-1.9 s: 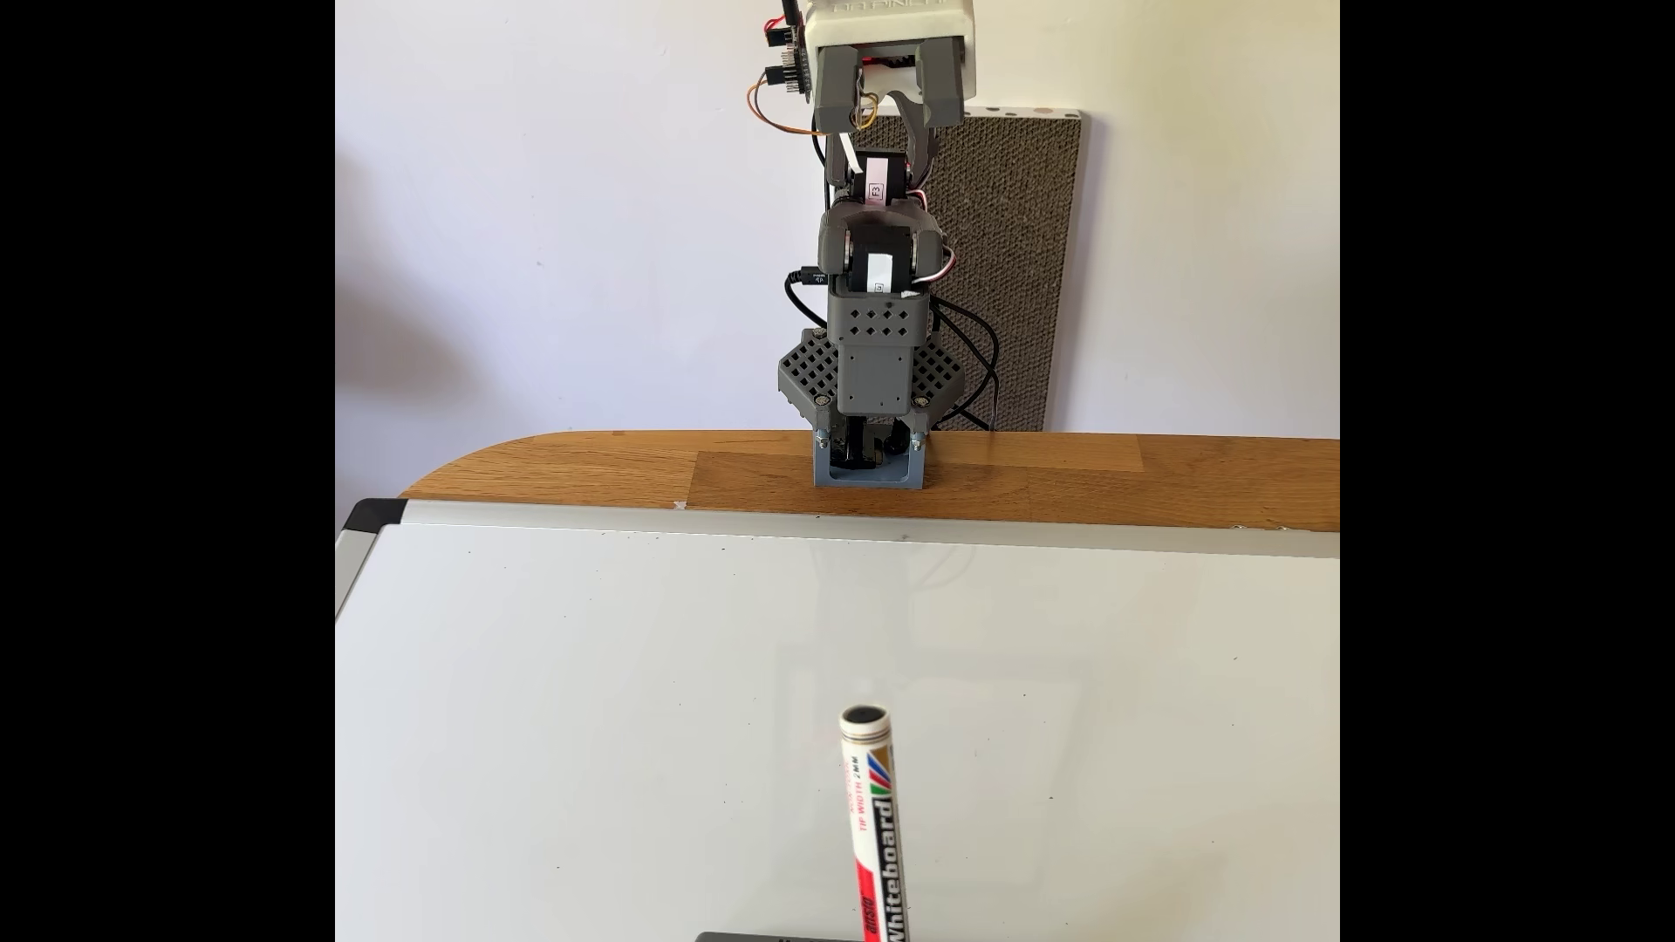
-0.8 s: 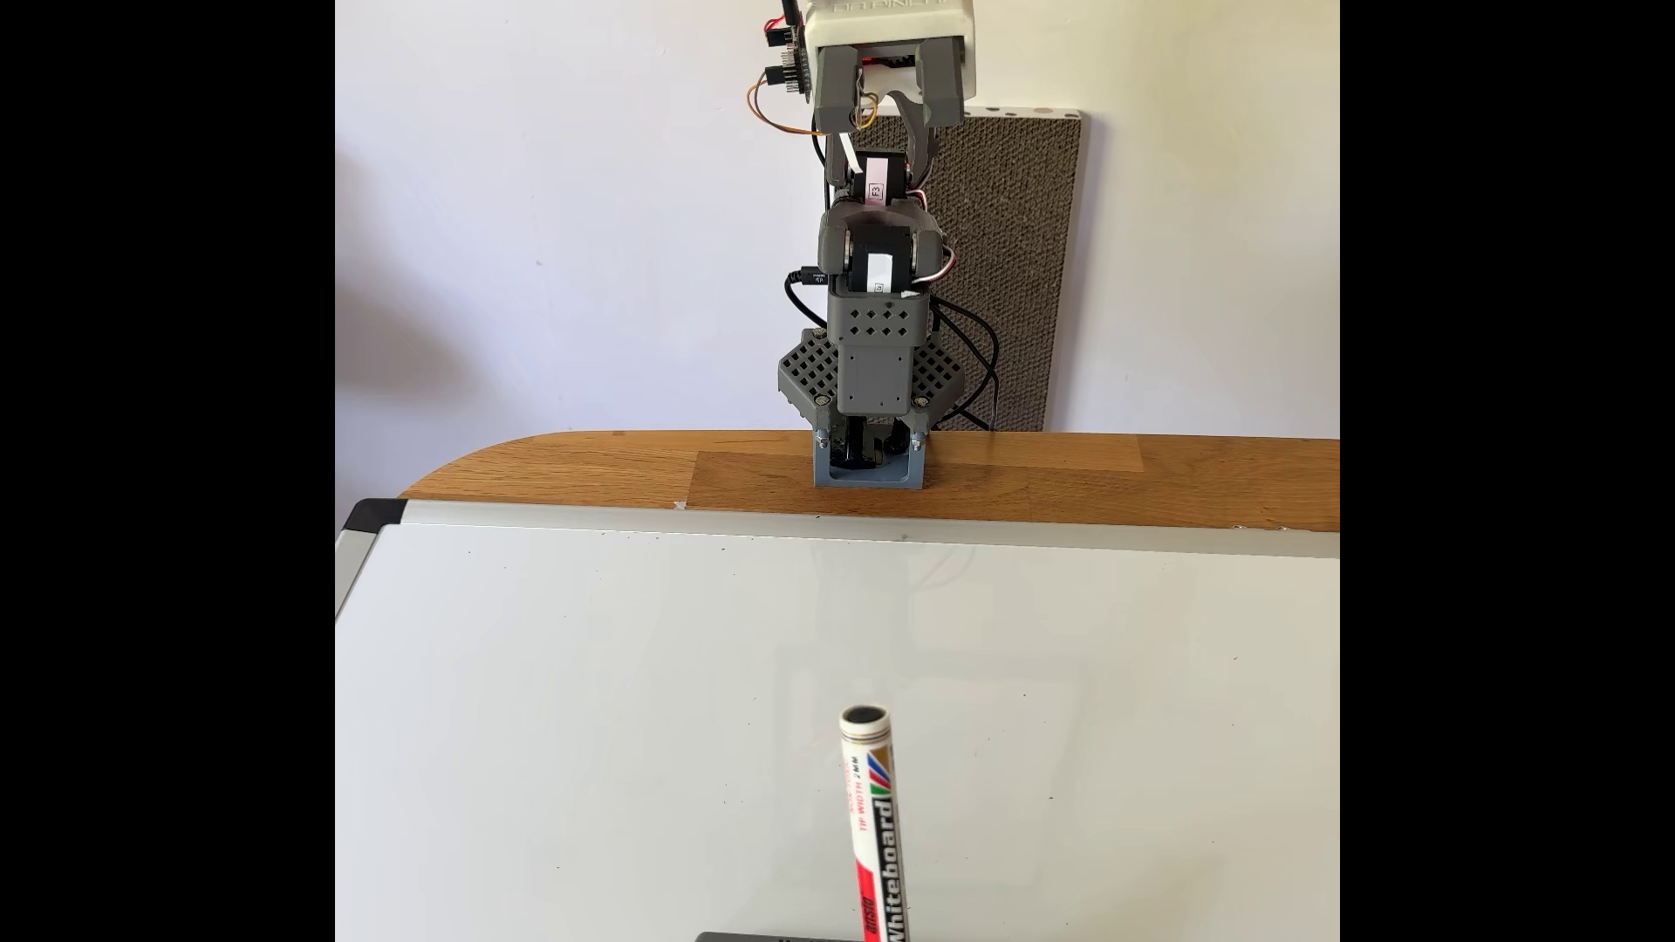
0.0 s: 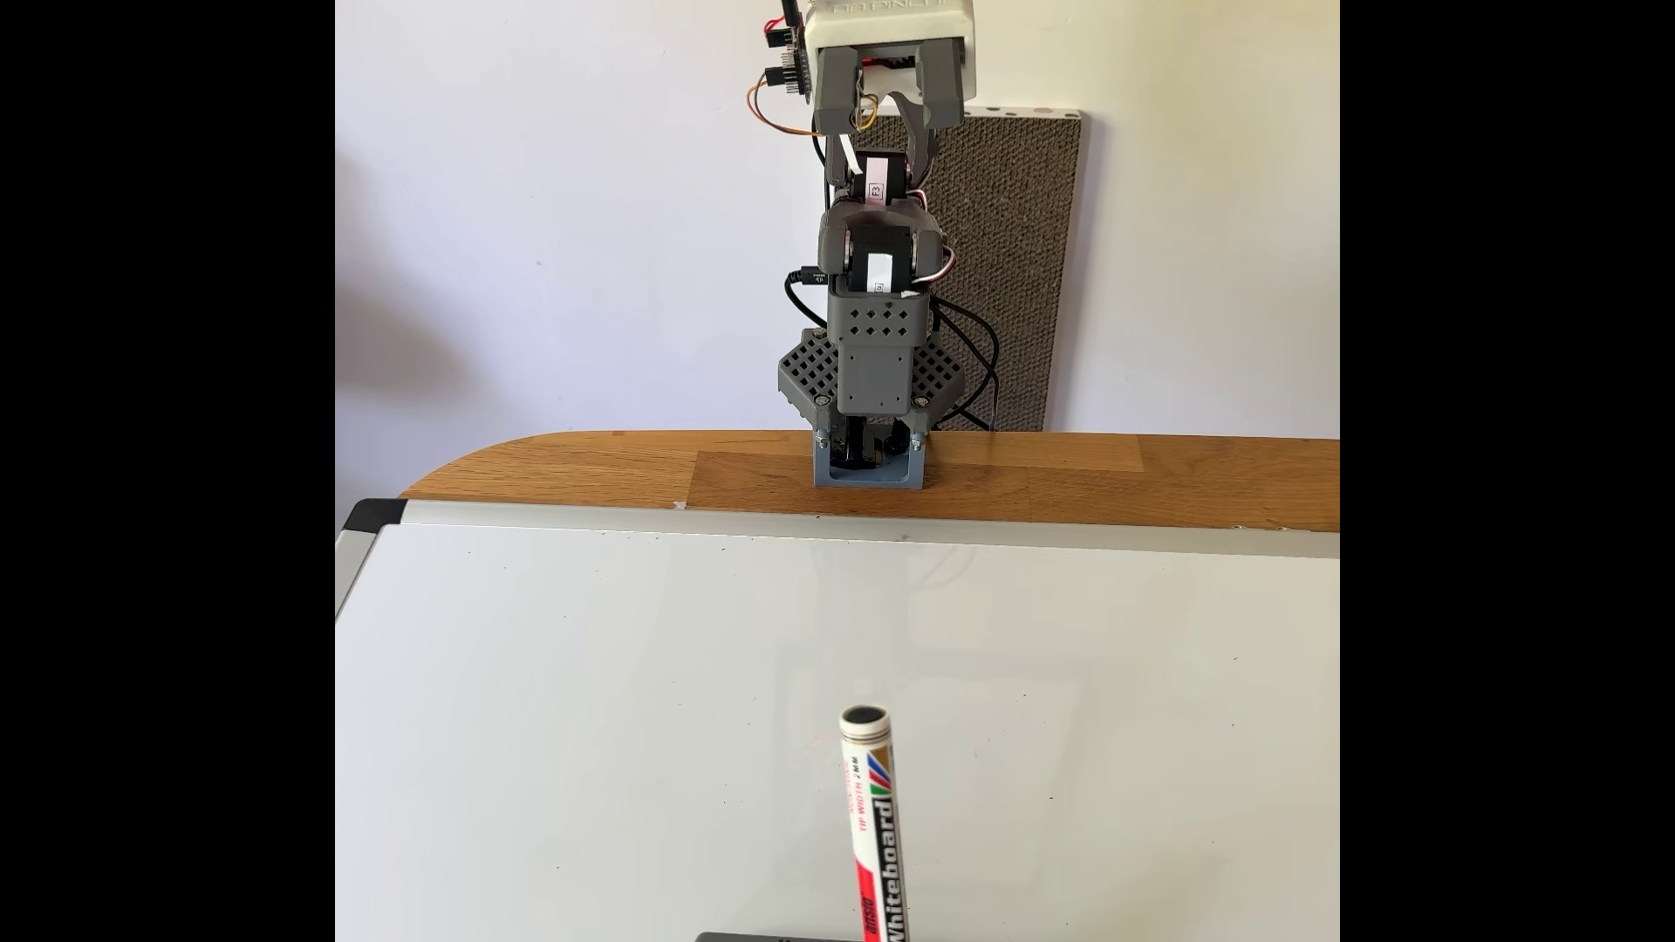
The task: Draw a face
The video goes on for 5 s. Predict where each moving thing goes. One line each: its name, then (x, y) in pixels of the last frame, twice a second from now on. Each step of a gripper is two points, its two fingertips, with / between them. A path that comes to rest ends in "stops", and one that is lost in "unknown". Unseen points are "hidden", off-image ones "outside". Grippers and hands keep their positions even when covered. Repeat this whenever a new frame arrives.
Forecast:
gripper: (890, 56)/(901, 262) (890, 56)/(901, 262) (890, 55)/(901, 262) (891, 59)/(902, 263) (891, 59)/(902, 263) (873, 104)/(894, 296) (911, 330)/(865, 449) (928, 574)/(863, 600) (896, 672)/(839, 641) (893, 698)/(814, 639) (891, 686)/(805, 618)

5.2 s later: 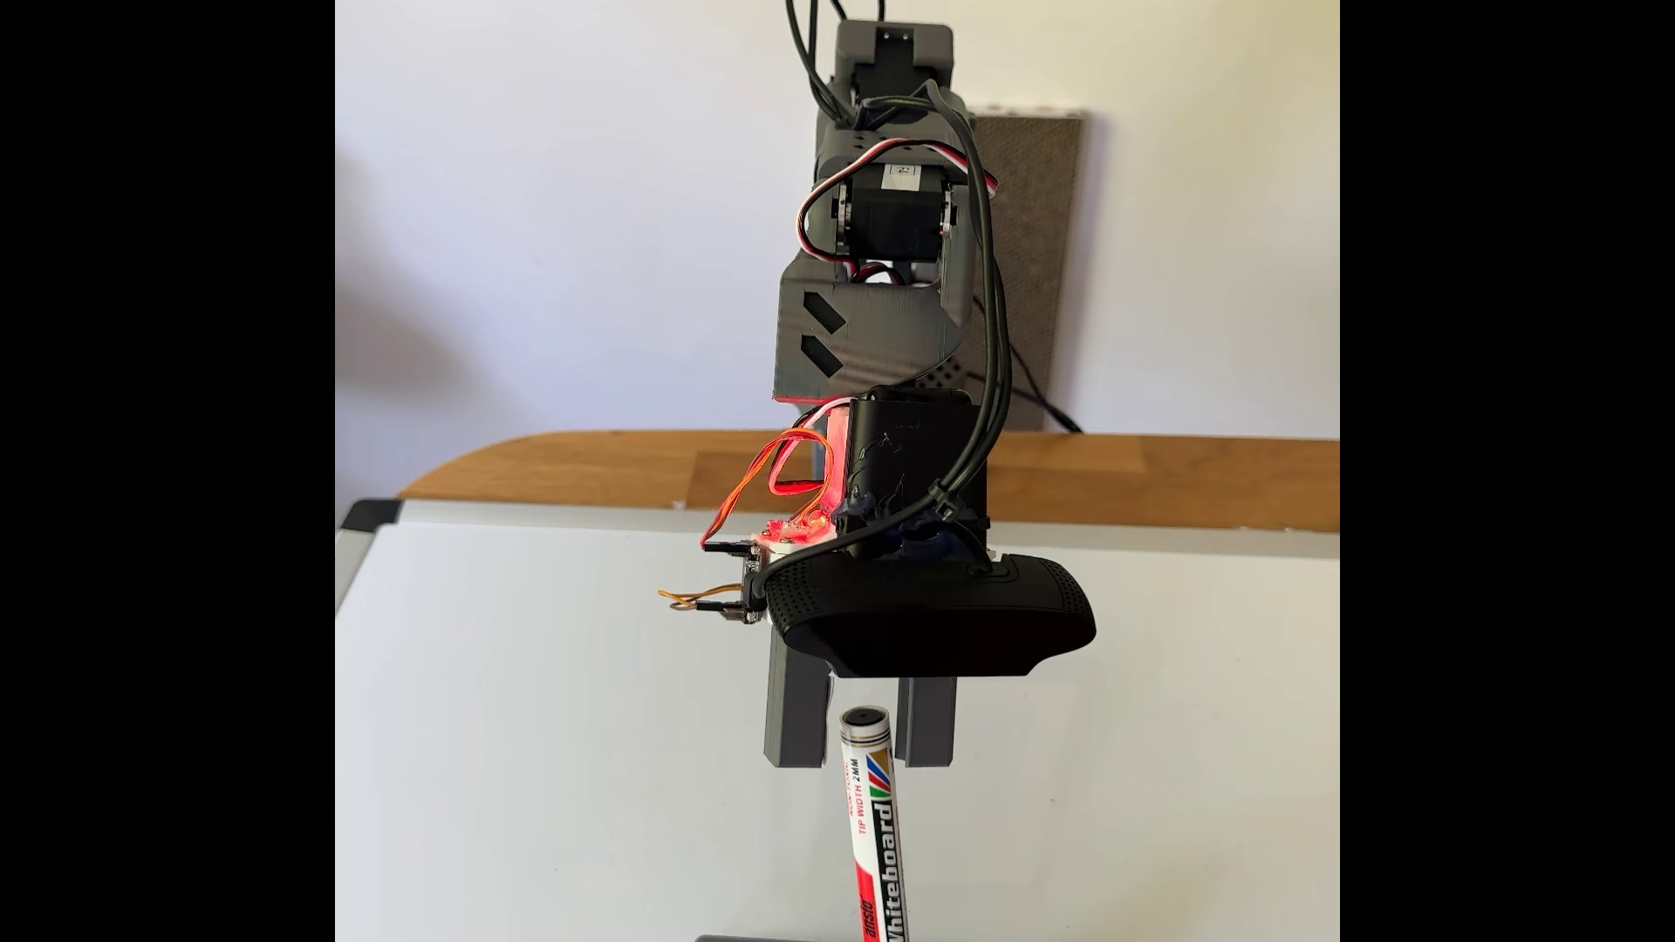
gripper: (892, 690)/(797, 619) (892, 719)/(796, 628) (891, 709)/(799, 603) (891, 709)/(799, 605) (909, 727)/(814, 628) (912, 741)/(818, 639) (912, 747)/(818, 642) (911, 748)/(819, 644) (908, 780)/(839, 700) (908, 783)/(843, 707) (911, 797)/(892, 775)

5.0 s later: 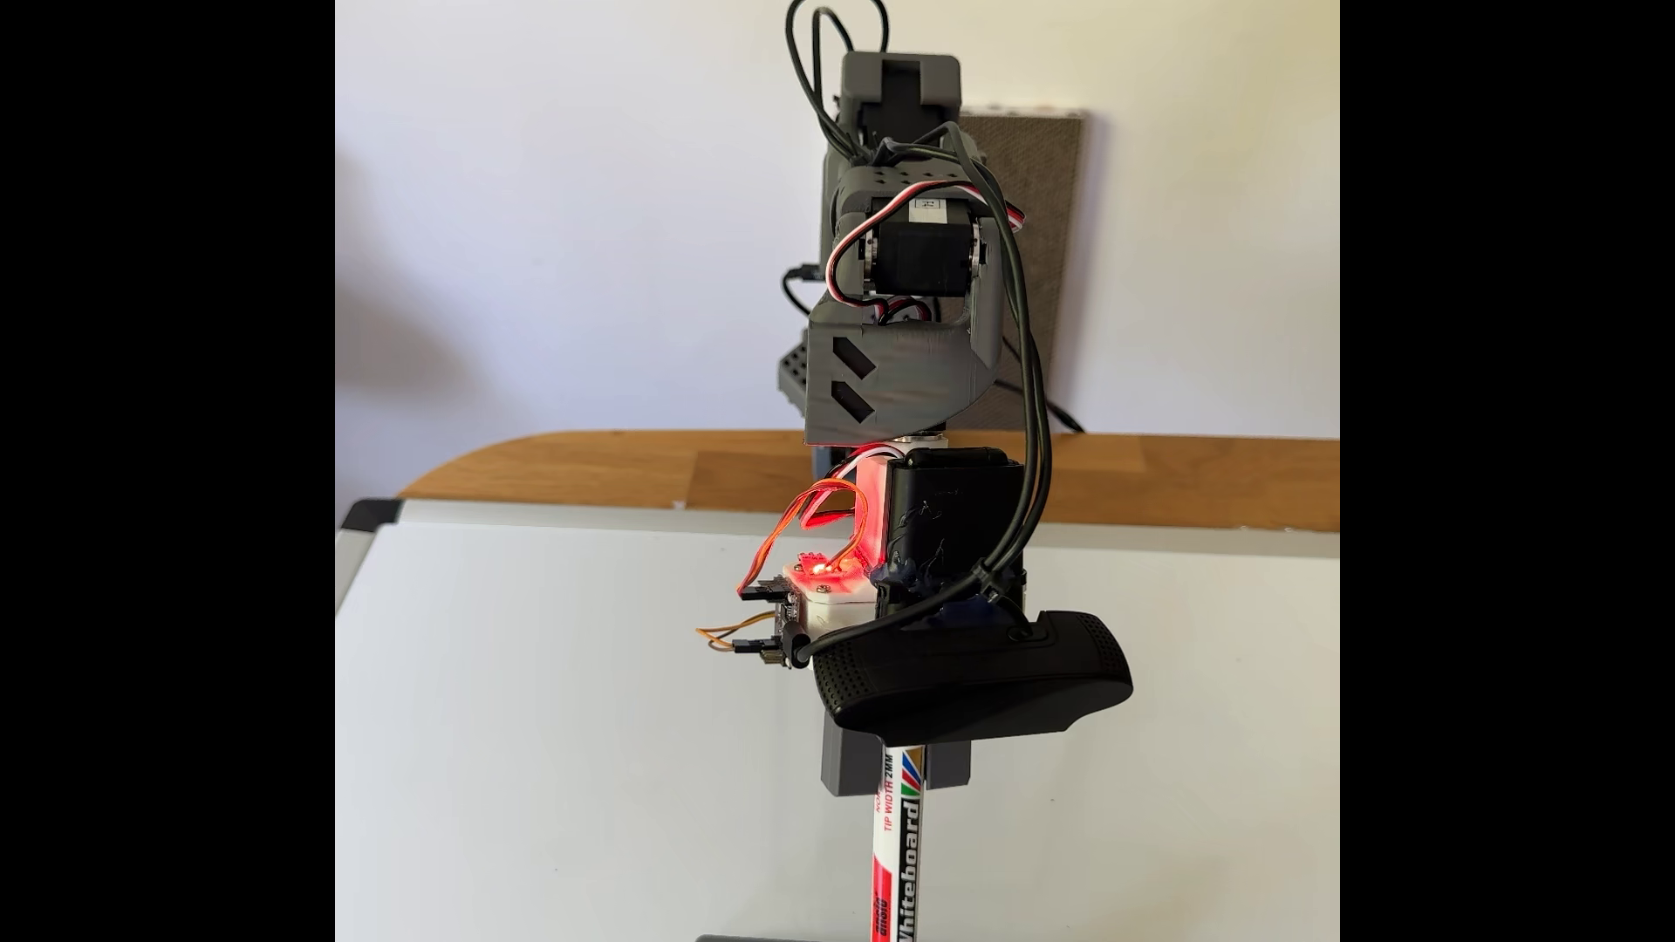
whiteboard marker: (898, 874) (899, 873) (899, 872) (900, 871) (899, 808) (953, 736) (1092, 653) (1098, 661) (1071, 693) (1051, 709) (1041, 703)
gripper: (911, 797)/(892, 775) (911, 797)/(895, 778) (911, 792)/(908, 788) (911, 792)/(908, 788) (914, 736)/(911, 734) (926, 635)/(923, 633) (1136, 539)/(1131, 538) (1129, 583)/(1122, 584) (1101, 626)/(1094, 626) (1091, 641)/(1085, 642) (1082, 629)/(1076, 629)

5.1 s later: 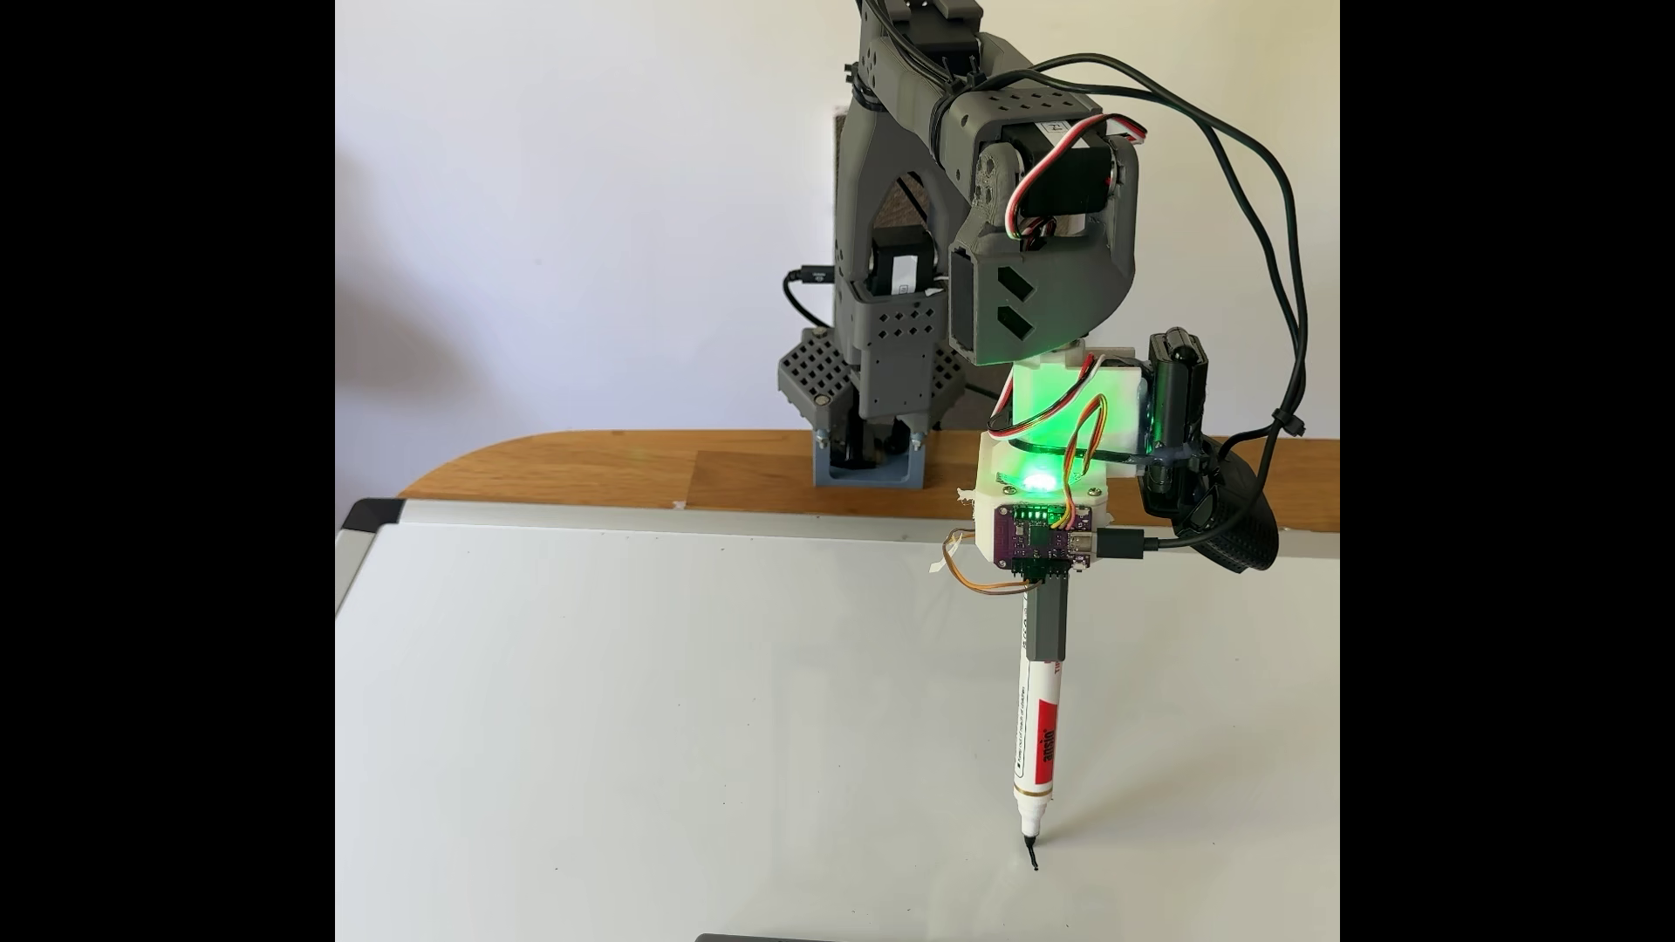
whiteboard marker: (1039, 701) (1030, 667) (960, 666) (865, 691) (862, 698) (861, 673) (936, 621) (1076, 549) (1120, 530) (1099, 551) (1084, 568)
gripper: (1079, 626)/(1073, 627) (1079, 585)/(1073, 585) (988, 579)/(981, 579) (903, 634)/(897, 633) (902, 653)/(896, 653) (901, 612)/(895, 611) (910, 590)/(904, 589) (1124, 437)/(1120, 436) (1132, 492)/(1129, 490) (1132, 452)/(1129, 452) (1115, 489)/(1112, 488)

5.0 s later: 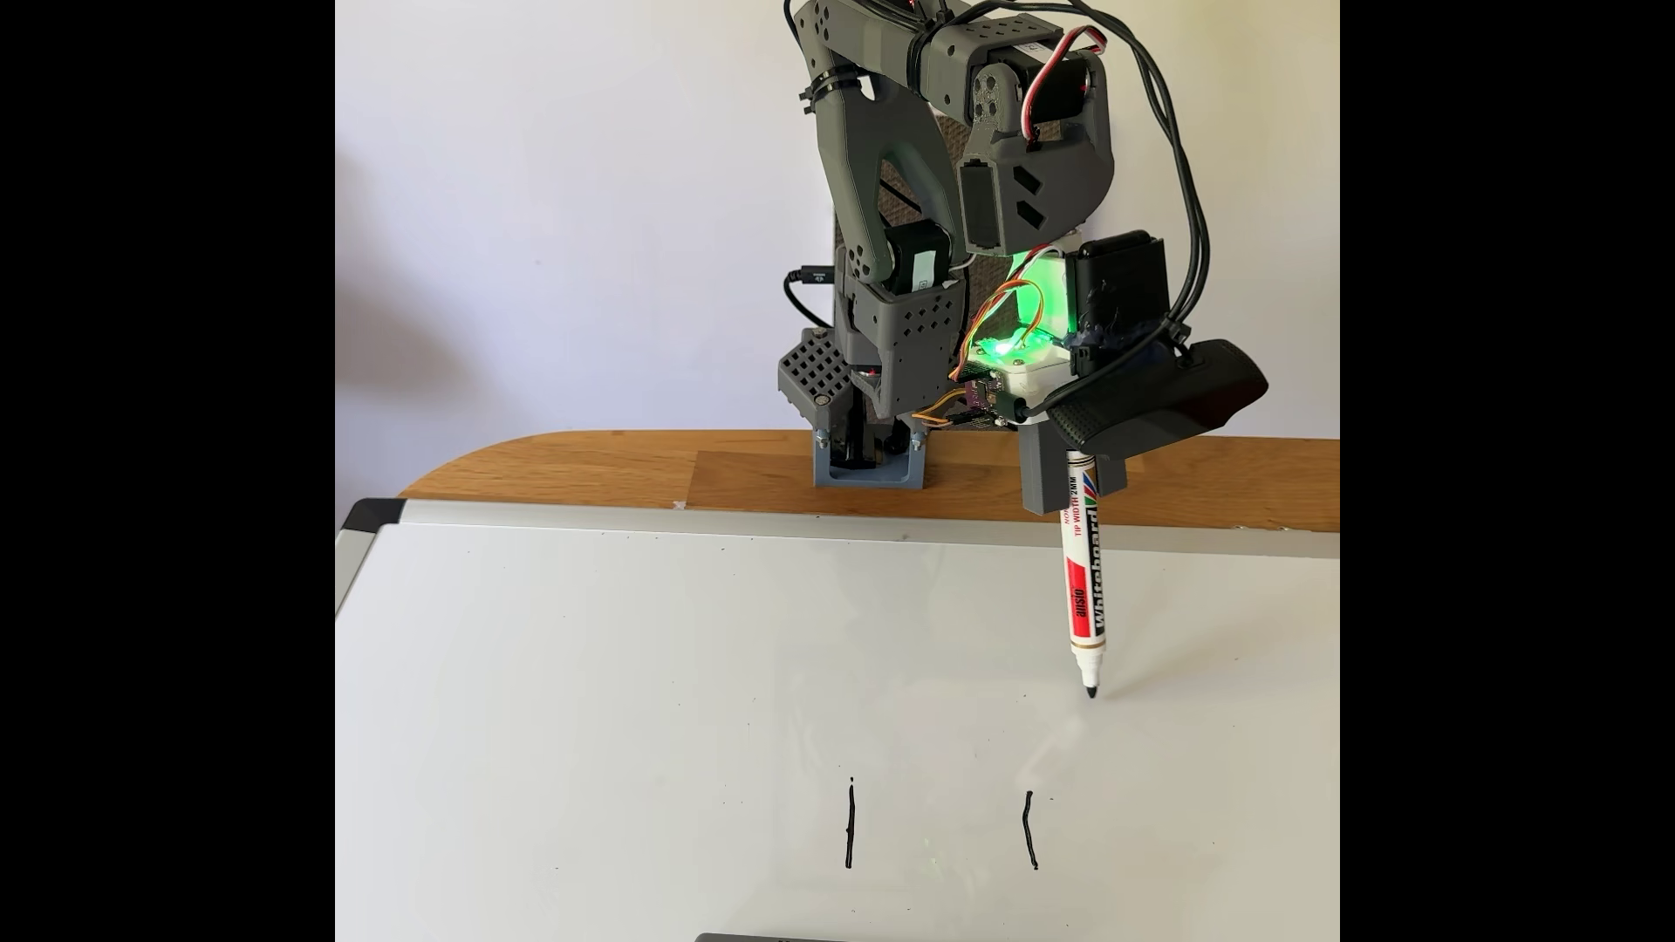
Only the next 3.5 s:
whiteboard marker: (1084, 568) (1082, 580) (1081, 591) (941, 611) (815, 605) (785, 574) (866, 451) (924, 311)
gripper: (1115, 489)/(1112, 488) (1119, 497)/(1115, 496) (1100, 514)/(1097, 513) (961, 542)/(960, 540) (805, 529)/(807, 527) (765, 521)/(766, 519) (904, 345)/(903, 346) (922, 105)/(921, 109)

